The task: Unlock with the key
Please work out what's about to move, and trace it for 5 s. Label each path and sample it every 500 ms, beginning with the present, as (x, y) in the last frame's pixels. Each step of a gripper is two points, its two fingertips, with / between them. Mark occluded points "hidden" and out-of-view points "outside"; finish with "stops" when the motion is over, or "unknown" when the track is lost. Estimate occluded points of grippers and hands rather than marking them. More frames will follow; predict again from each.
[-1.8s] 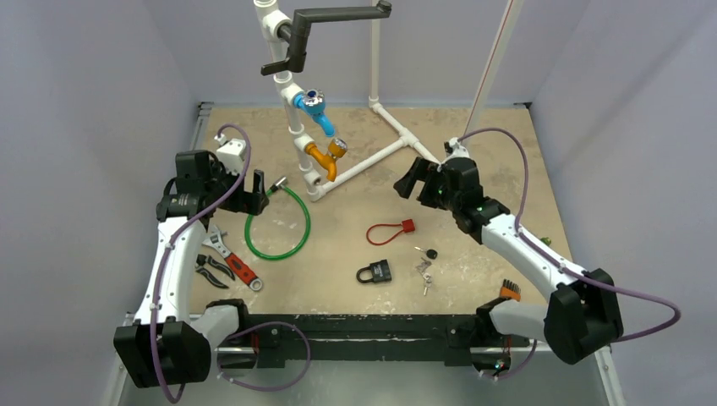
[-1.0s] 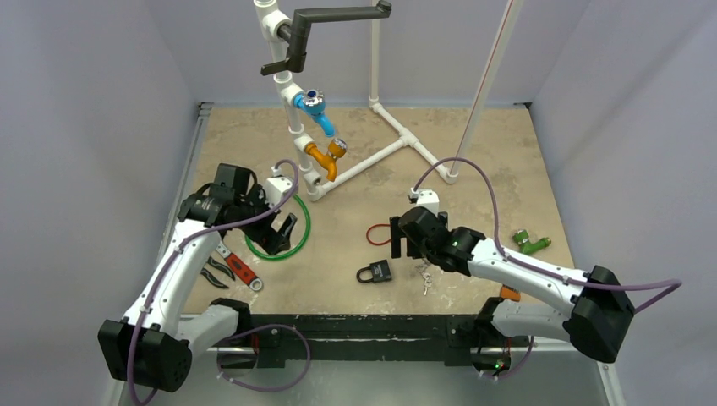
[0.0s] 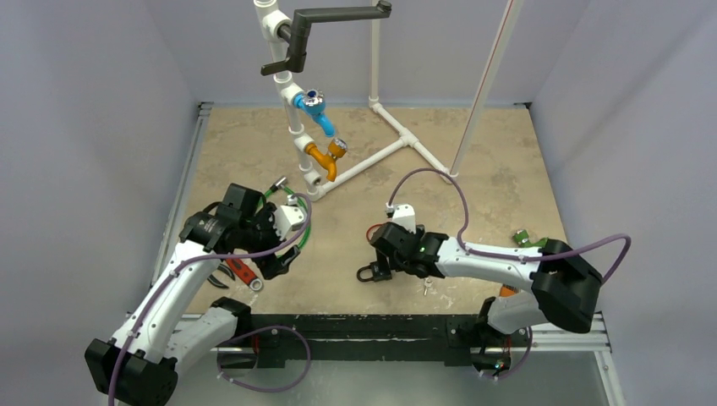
robot's left gripper: (272, 240)/(287, 270) (277, 240)/(291, 271) (280, 237)/(294, 269) (280, 234)/(294, 265) (287, 200)/(306, 225) (306, 196)/(314, 216) (305, 175)/(313, 195) (302, 170)/(311, 190) (301, 185)/(311, 203) (302, 190)/(313, 208) (288, 186)/(307, 214)
robot's right gripper: (386, 258)/(412, 254) (415, 238)/(441, 241) (418, 245)/(440, 248) (412, 243)/(427, 246) (401, 217)/(424, 221) (415, 161)/(423, 162) (423, 150)/(430, 152) (438, 160)/(453, 166) (447, 137)/(474, 149) (450, 175)/(472, 185) (428, 147)/(447, 154)

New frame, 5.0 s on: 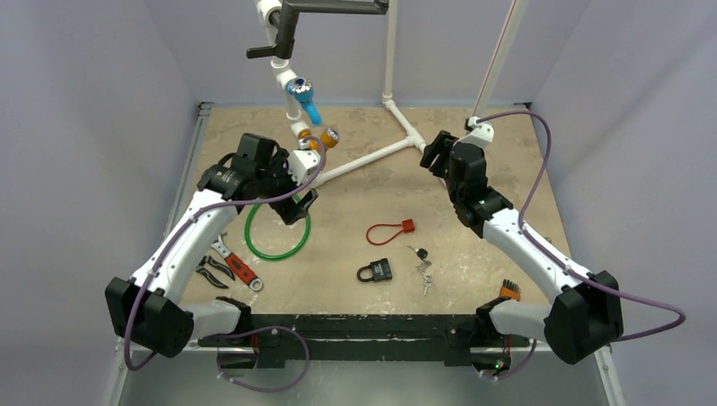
robot's left gripper: (288, 186)/(307, 214) (298, 215)/(304, 247) (313, 196)/(301, 230) (308, 156)/(300, 188) (314, 137)/(308, 169) (310, 188)/(298, 223) (296, 220)/(294, 257) (293, 226)/(299, 260) (292, 222)/(301, 256) stops
robot's right gripper: (427, 147)/(447, 154) (418, 133)/(433, 137) (435, 121)/(449, 124) (452, 130)/(464, 133) (459, 139)/(471, 143) (433, 140)/(461, 146) (411, 209)/(437, 210) (410, 249)/(433, 252) (410, 249)/(420, 250) (405, 250)/(418, 251) (398, 248)/(409, 248)

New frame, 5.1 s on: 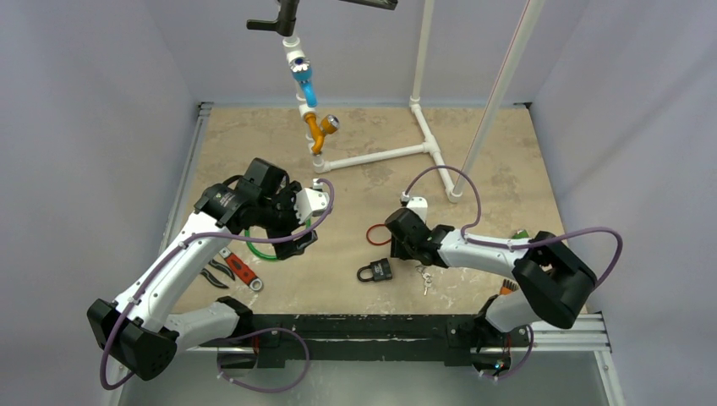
black-headed key: hidden hidden hidden (370, 243) (348, 239) (342, 242) (340, 240) (343, 230) (343, 211) (343, 204) (343, 203)
robot's left gripper: (293, 218)/(303, 252) (293, 218)/(303, 252) (293, 219)/(303, 253) (304, 211)/(301, 251) (334, 215)/(325, 245) (340, 220)/(334, 235) (335, 228)/(334, 230) (335, 220)/(334, 221) (334, 193)/(334, 193) stops
robot's right gripper: (394, 250)/(407, 250) (395, 252)/(398, 252) (398, 255)/(400, 254) (370, 234)/(372, 233) (345, 233)/(346, 232) (337, 235)/(339, 234) (335, 235)/(336, 234) (346, 213)/(359, 208) (351, 223)/(358, 221) (344, 209)/(347, 209) (344, 205)/(344, 205)

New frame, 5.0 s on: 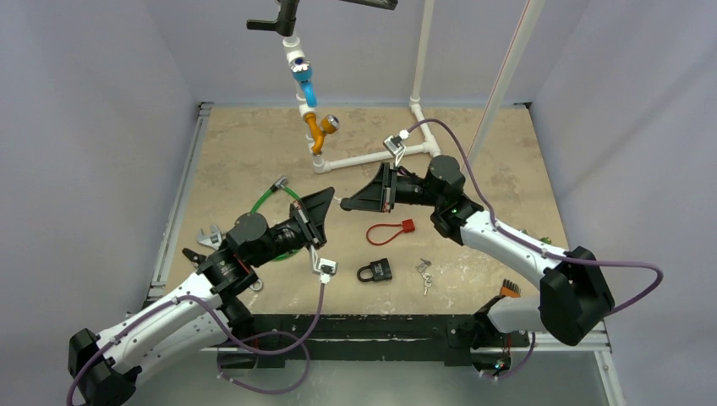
black-headed key: (343, 203) (381, 206) (419, 209) (444, 216) (448, 213) (448, 209) (448, 207) (444, 203) (420, 199) (398, 202) (388, 207)
black padlock: (374, 271) (374, 271) (374, 271) (374, 271) (374, 271) (374, 271) (372, 271) (365, 270) hidden (325, 264) (328, 256)
robot's left gripper: (334, 190)/(334, 191) (326, 175)/(322, 207) (343, 236)/(344, 271) (364, 257)/(366, 288) (375, 254)/(380, 284) (382, 252)/(386, 284) (377, 255)/(381, 280) (365, 258)/(366, 276) (327, 232)/(321, 255) (336, 256)/(327, 275) (339, 243)/(332, 263)
robot's right gripper: (344, 205)/(344, 205) (369, 202)/(369, 202) (419, 210)/(421, 211) (444, 219)/(446, 219) (448, 216)/(450, 216) (447, 211)/(449, 212) (448, 211)/(449, 211) (445, 206)/(447, 207) (417, 200)/(419, 200) (402, 205)/(404, 205) (392, 210)/(393, 209)

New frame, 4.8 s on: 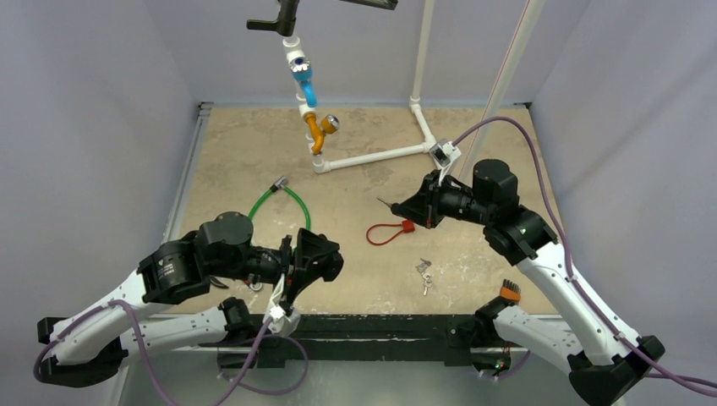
black-headed key: (391, 206) (383, 209) (382, 206) (373, 213) (365, 221) (353, 227) (346, 228) (342, 230) (339, 231) stops
black padlock: (329, 258) (325, 251) (323, 262) (323, 240) (310, 226) (309, 222) (314, 223) (315, 223) (314, 222) stops
robot's left gripper: (339, 249)/(331, 268) (333, 243)/(327, 261) (332, 261)/(327, 271) (335, 224)/(329, 243) (310, 213)/(309, 235) (311, 211)/(310, 233) (319, 212)/(317, 234) (318, 210)/(317, 232) (317, 210)/(315, 231) stops
robot's right gripper: (395, 209)/(396, 208) (388, 211)/(389, 210) (387, 209)/(388, 208) (380, 213)/(381, 212) (372, 222)/(373, 221) (360, 228)/(360, 226) (351, 231)/(351, 229) (349, 230)/(349, 229) (345, 233)/(345, 231) stops

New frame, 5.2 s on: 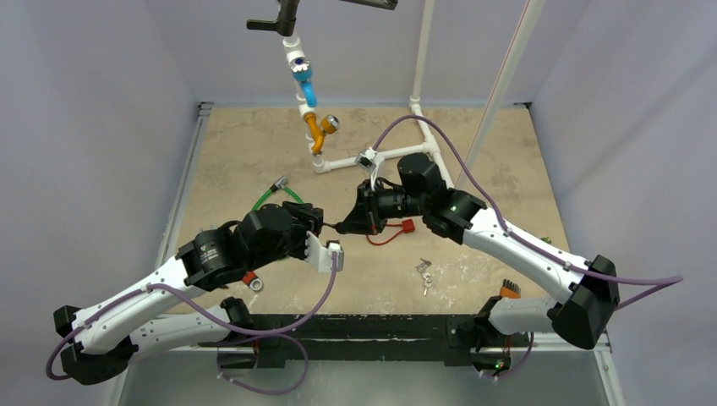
black-headed key: (335, 227) (335, 225) (335, 225) (335, 225) (335, 223) (335, 223) (335, 225) (337, 227) (342, 229) (347, 228) (352, 228)
robot's left gripper: (312, 207)/(311, 228) (311, 206)/(310, 227) (312, 206)/(310, 227) (313, 205)/(311, 226) (313, 204)/(312, 225) (312, 205)/(310, 225) (312, 207)/(309, 228) (313, 207)/(310, 228) (320, 205)/(317, 226) (326, 209)/(323, 231) (326, 209)/(323, 231)
robot's right gripper: (340, 228)/(341, 227) (338, 228)/(339, 227) (338, 228)/(339, 227) (340, 226)/(340, 225) (340, 224)/(341, 223) (339, 224)/(339, 223) (338, 227)/(338, 226) (339, 228)/(339, 227) (345, 232)/(346, 231) (359, 228)/(359, 226) (356, 231)/(357, 230)

